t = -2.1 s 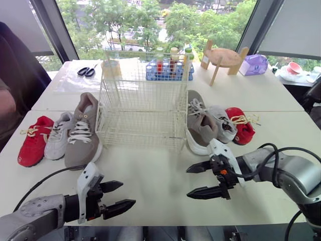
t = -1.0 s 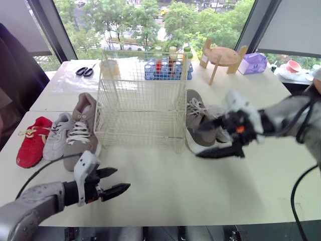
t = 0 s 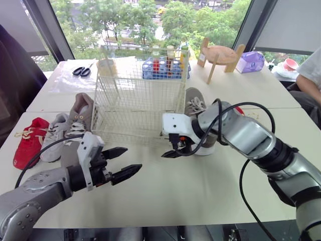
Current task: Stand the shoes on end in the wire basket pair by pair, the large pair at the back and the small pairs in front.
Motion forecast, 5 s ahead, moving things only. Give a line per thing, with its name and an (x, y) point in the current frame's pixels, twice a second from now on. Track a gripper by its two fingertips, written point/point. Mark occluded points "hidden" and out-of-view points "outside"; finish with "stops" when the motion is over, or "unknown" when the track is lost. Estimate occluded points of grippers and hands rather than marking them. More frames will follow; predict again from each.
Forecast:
white wire basket: (141, 99) (142, 99) (142, 98) (141, 97) (135, 96) stops
large gray sneaker: (197, 122) (197, 122) (197, 122) (197, 122) (197, 122) (197, 122) (197, 122) (196, 122) (196, 120) (198, 116) (236, 15)
small white sneaker: hidden hidden hidden hidden hidden hidden (223, 126) (221, 125) (221, 124) (221, 123) (224, 117)
small red sneaker: (240, 126) (240, 126) (240, 126) (240, 126) hidden (240, 126) (242, 127) (240, 126) (239, 126) (239, 126) (246, 123)
left gripper: (128, 149)/(142, 165) (131, 149)/(146, 164) (134, 149)/(149, 164) (135, 148)/(150, 162) (135, 147)/(151, 161) (139, 144)/(154, 158) (146, 139)/(161, 152) (151, 149)/(165, 166) (149, 151)/(162, 169) (143, 148)/(156, 165) (109, 65)/(113, 67)
right gripper: (164, 137)/(161, 156) (163, 138)/(161, 153) (163, 139)/(161, 150) (165, 137)/(164, 142) (162, 131)/(162, 134) (173, 113)/(168, 119) (210, 83)/(191, 92) (209, 111)/(193, 117) (210, 121)/(198, 124) (212, 118)/(205, 120) (266, 4)/(261, 8)

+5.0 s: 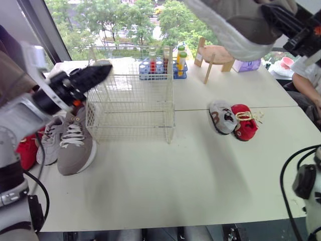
large gray sneaker: (236, 15) (165, 46) (151, 59) (132, 37) (143, 24) (168, 38) (168, 32) (172, 11) (157, 39) (151, 60) (151, 60)
left gripper: (109, 65)/(113, 67) (82, 39)/(83, 28) (97, 48)/(102, 41) (84, 39)/(85, 32) (97, 36)/(99, 29) (116, 50)/(121, 46) (118, 61)/(129, 57) (113, 113)/(130, 115) (107, 115)/(124, 117) (106, 116)/(122, 118) (82, 102)/(93, 105)
right gripper: (266, 4)/(261, 8) (211, 31)/(206, 43) (194, 44)/(191, 57) (241, 25)/(239, 22) (182, 35)/(185, 20) (176, 35)/(177, 28) (177, 30)/(178, 22) (191, 5)/(191, 8) (164, 26)/(154, 44) (171, 36)/(160, 58) (166, 78)/(161, 106)

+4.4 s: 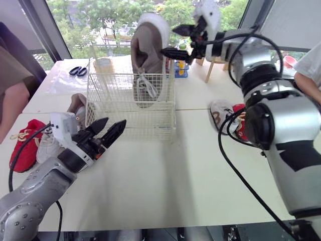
large gray sneaker: (151, 60) (151, 60) (151, 60) (151, 60) (152, 58) (156, 58) (159, 59) (163, 61) stops
large gray sneaker: (79, 135) (79, 135) (79, 135) (77, 135) (74, 116) (87, 49) (101, 25) (116, 51) (119, 60) stops
small white sneaker: (53, 139) (53, 139) (53, 139) (53, 138) (50, 136) hidden hidden (64, 132) hidden (64, 132) (64, 132)
left gripper: (109, 117)/(126, 119) (85, 104)/(97, 107) (64, 92)/(71, 95) (75, 100)/(83, 107) (65, 93)/(72, 96) outside outside (93, 43)/(114, 53) (96, 69)/(111, 71) (123, 108)/(142, 113) (149, 128)/(166, 135)
right gripper: (172, 30)/(160, 51) (167, 72)/(161, 99) (161, 112)/(162, 144) (155, 107)/(152, 139) (155, 103)/(151, 134) (162, 81)/(155, 110) (166, 69)/(158, 97) (168, 69)/(158, 96) (180, 72)/(168, 93) (226, 102)/(208, 105) (232, 117)/(217, 117)

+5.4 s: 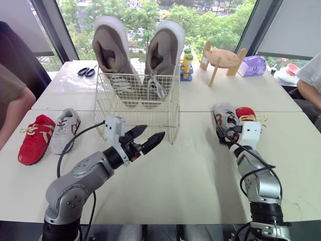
large gray sneaker: (118, 60) (118, 60) (114, 59) (111, 59) stops
small white sneaker: (226, 121) (224, 119) (268, 3) (166, 26) (148, 16) (138, 12) (138, 18) (139, 25) (145, 28) (151, 30) (150, 36)
small white sneaker: (64, 132) (64, 132) (61, 134) (61, 134) (61, 134) (61, 134) hidden (61, 134) (61, 134) (61, 134) (58, 135)
left gripper: (147, 126)/(165, 132) (145, 126)/(162, 133) (103, 38)/(109, 34) (118, 23)/(113, 0) (111, 21)/(109, 5) (109, 22)/(111, 10) (115, 29)/(120, 20) (119, 39)/(124, 31) (123, 41)/(129, 33) (128, 43)/(134, 36) (124, 52)/(137, 45)
right gripper: (233, 126)/(218, 126) (231, 123)/(219, 126) (271, 0)/(277, 0) (188, 28)/(183, 38) (208, 14)/(200, 27) (203, 10)/(199, 12) (175, 18)/(179, 4) (173, 22)/(172, 10) (176, 18)/(176, 6) (179, 14)/(181, 2) (176, 21)/(179, 9)

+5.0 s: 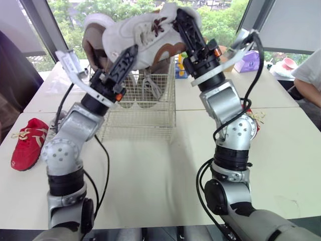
small white sneaker: (150, 36) (174, 44) (164, 84) (160, 95) (160, 95) (160, 95) (162, 95) stops
small white sneaker: (58, 135) (58, 135) (58, 135) (58, 135) (58, 135) (58, 135) (60, 132) (61, 89) (87, 60) (118, 71) (123, 89)
left gripper: (124, 52)/(137, 45) (117, 117)/(137, 120) (110, 118)/(129, 120) (105, 121)/(125, 124) (46, 105)/(72, 106) (57, 107)/(80, 115) (60, 115)/(78, 121) (43, 67)/(62, 67) (65, 38)/(84, 34) (107, 57)/(124, 52) (122, 86)/(137, 85)
right gripper: (176, 21)/(179, 9) (189, 23)/(188, 11) (160, 58)/(162, 75) (168, 55)/(164, 85) (182, 53)/(184, 86) (171, 91)/(170, 117) (175, 88)/(170, 111) (176, 81)/(171, 101) (175, 78)/(171, 97) (176, 81)/(172, 101) (195, 87)/(187, 104)

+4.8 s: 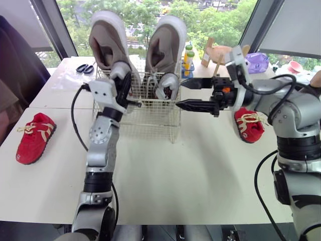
small white sneaker: (123, 87) (122, 90) (122, 93) (122, 94) (122, 94) (121, 94) stops
small red sneaker: (248, 125) (248, 125) (248, 125) (248, 125) (246, 123) (232, 80) (208, 0) (157, 33) (150, 35) (132, 10) (148, 21)
left gripper: (115, 76)/(130, 72) (131, 100)/(148, 103) (147, 124)/(166, 134) (160, 134)/(179, 146) (157, 138)/(176, 151) (134, 97)/(145, 100) (95, 18)/(94, 0) (111, 22)/(112, 6) (110, 35)/(115, 25) (93, 16)/(93, 4) (112, 31)/(115, 20)
right gripper: (180, 83)/(175, 104) (218, 93)/(204, 104) (256, 103)/(233, 104) (259, 121)/(238, 118) (253, 129)/(239, 127) (231, 86)/(221, 89) (196, 3)/(188, 13) (180, 43)/(174, 62) (184, 45)/(178, 62) (200, 33)/(196, 31) (184, 21)/(192, 0)

